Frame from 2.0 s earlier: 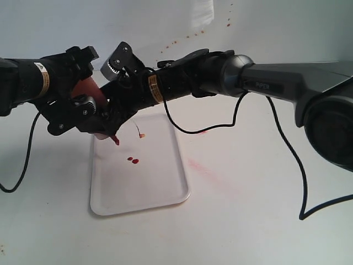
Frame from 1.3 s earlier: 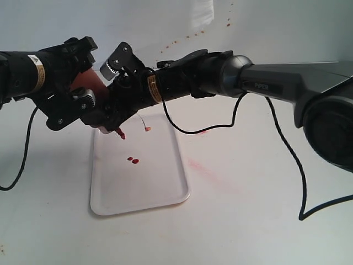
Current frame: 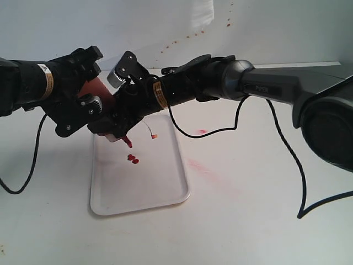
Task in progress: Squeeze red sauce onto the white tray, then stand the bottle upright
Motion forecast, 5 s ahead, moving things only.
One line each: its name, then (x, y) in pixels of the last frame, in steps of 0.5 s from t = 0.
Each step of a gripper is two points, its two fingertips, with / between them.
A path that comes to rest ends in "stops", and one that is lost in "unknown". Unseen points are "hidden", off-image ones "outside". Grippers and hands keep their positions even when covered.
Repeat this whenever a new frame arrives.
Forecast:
red sauce squeeze bottle: (101, 108) (104, 110) (106, 113) (115, 107) (99, 91) (102, 70) (105, 50) (119, 60) (130, 66) (127, 65) (129, 73)
robot's left gripper: (98, 70)/(72, 89) (98, 76)/(73, 96) (97, 76)/(74, 99) (91, 72)/(80, 103) (76, 68)/(76, 102) (77, 27)/(96, 60) (102, 51)/(123, 68) (114, 80)/(132, 91) (132, 82)/(149, 95) (132, 82)/(149, 94) (128, 75)/(153, 94)
robot's right gripper: (90, 127)/(102, 106) (85, 131)/(102, 99) (122, 105)/(133, 82) (207, 65)/(220, 56) (210, 64)/(223, 55) (210, 64)/(223, 55) (162, 72)/(174, 61) (127, 77)/(143, 60) (107, 80)/(120, 67) (107, 80)/(120, 66) (111, 85)/(123, 70)

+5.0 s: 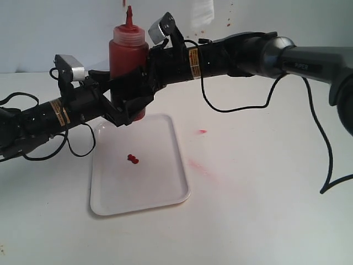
red sauce squeeze bottle: (129, 73) (169, 71) (195, 76) (195, 78) (195, 80) stops
robot's left gripper: (128, 75)/(153, 94) (127, 74)/(153, 93) (127, 74)/(153, 93) (128, 74)/(153, 93) (128, 74)/(153, 93) (127, 74)/(153, 92) (144, 73)/(145, 73) (116, 44)/(116, 44) (78, 24)/(78, 24) outside outside
robot's right gripper: (111, 85)/(123, 70) (155, 75)/(165, 59) (182, 84)/(196, 68) (183, 87)/(196, 72) (172, 70)/(195, 55) (170, 14)/outside outside outside outside outside outside

